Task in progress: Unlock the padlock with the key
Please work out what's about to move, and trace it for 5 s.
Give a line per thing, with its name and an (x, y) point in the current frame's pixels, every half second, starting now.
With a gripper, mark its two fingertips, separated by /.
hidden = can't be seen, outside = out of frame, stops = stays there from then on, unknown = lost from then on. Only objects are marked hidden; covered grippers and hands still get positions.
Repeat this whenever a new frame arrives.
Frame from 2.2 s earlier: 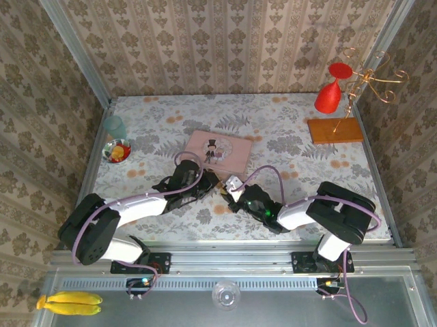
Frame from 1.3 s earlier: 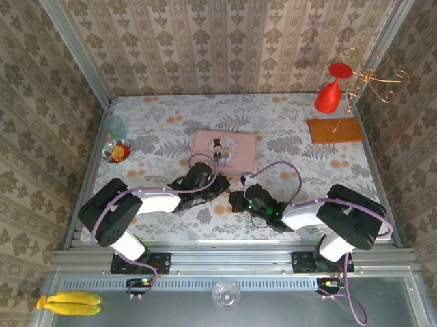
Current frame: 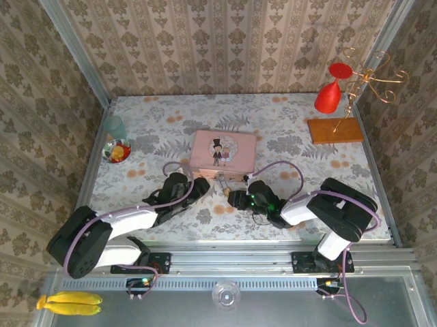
pink tin box: (223, 155) (223, 155) (223, 155) (223, 155) (223, 155) (224, 154) (227, 151) (232, 149) (236, 145) stops
brass padlock: (225, 186) (224, 186) (223, 185) (222, 186) (222, 186) (223, 185) (229, 182) (237, 178) (245, 173) (249, 168) (251, 164)
robot's left gripper: (201, 188)/(208, 183) (185, 175)/(192, 170) (180, 174)/(187, 169) (182, 168)/(190, 164) (183, 163)/(192, 160) (188, 150)/(198, 148) (194, 153)/(206, 151) (200, 158)/(212, 156) (210, 162)/(221, 160) (217, 165)/(229, 163) (220, 167)/(231, 165)
robot's right gripper: (230, 195)/(235, 195) (229, 186)/(237, 184) (226, 189)/(232, 187) (224, 193)/(228, 191) (222, 194)/(225, 193) (227, 192)/(228, 192) (233, 188)/(234, 188) (243, 184)/(243, 184) (250, 176)/(250, 176) (253, 170)/(253, 170) (252, 168)/(253, 168)

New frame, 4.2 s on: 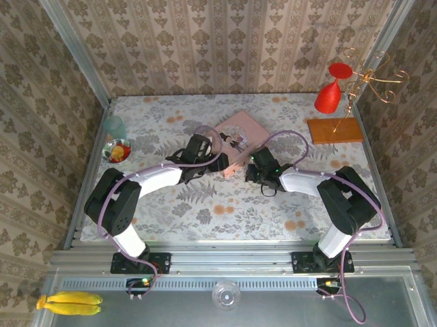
pink tin box: (237, 144) (237, 143) (237, 143) (237, 142) (237, 141) (236, 140) (230, 136) stops
brass padlock: (248, 170) (250, 166) (251, 163) (254, 158) (257, 153) (260, 152) (264, 167) (258, 181) (254, 184) stops
robot's left gripper: (215, 164)/(226, 162) (220, 166)/(231, 165) (221, 166)/(232, 164) (221, 166)/(232, 164) (220, 166)/(231, 164) (209, 154)/(220, 152) (187, 143)/(199, 142) (170, 171)/(185, 172) (157, 167)/(177, 169) (150, 166)/(173, 166) (148, 158)/(173, 158)
robot's right gripper: (252, 173)/(252, 173) (252, 168)/(253, 169) (253, 167)/(254, 168) (256, 159)/(256, 159) (260, 154)/(261, 155) (264, 151)/(264, 151) (264, 167)/(265, 167) (260, 186)/(260, 186) (254, 188)/(254, 188) (253, 189)/(258, 189) (259, 171)/(271, 169)

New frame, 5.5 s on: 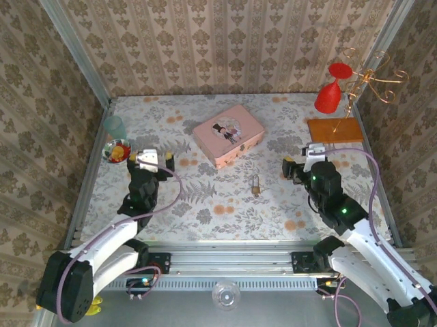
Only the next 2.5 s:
robot's left gripper: (139, 153)/(166, 152) (133, 156)/(159, 155) (134, 159)/(159, 160) (128, 152)/(152, 151) stops
robot's right gripper: (288, 157)/(309, 155) (288, 166)/(315, 161) (287, 164)/(314, 160) (295, 159)/(321, 158) (295, 154)/(319, 155) (293, 153)/(316, 153)

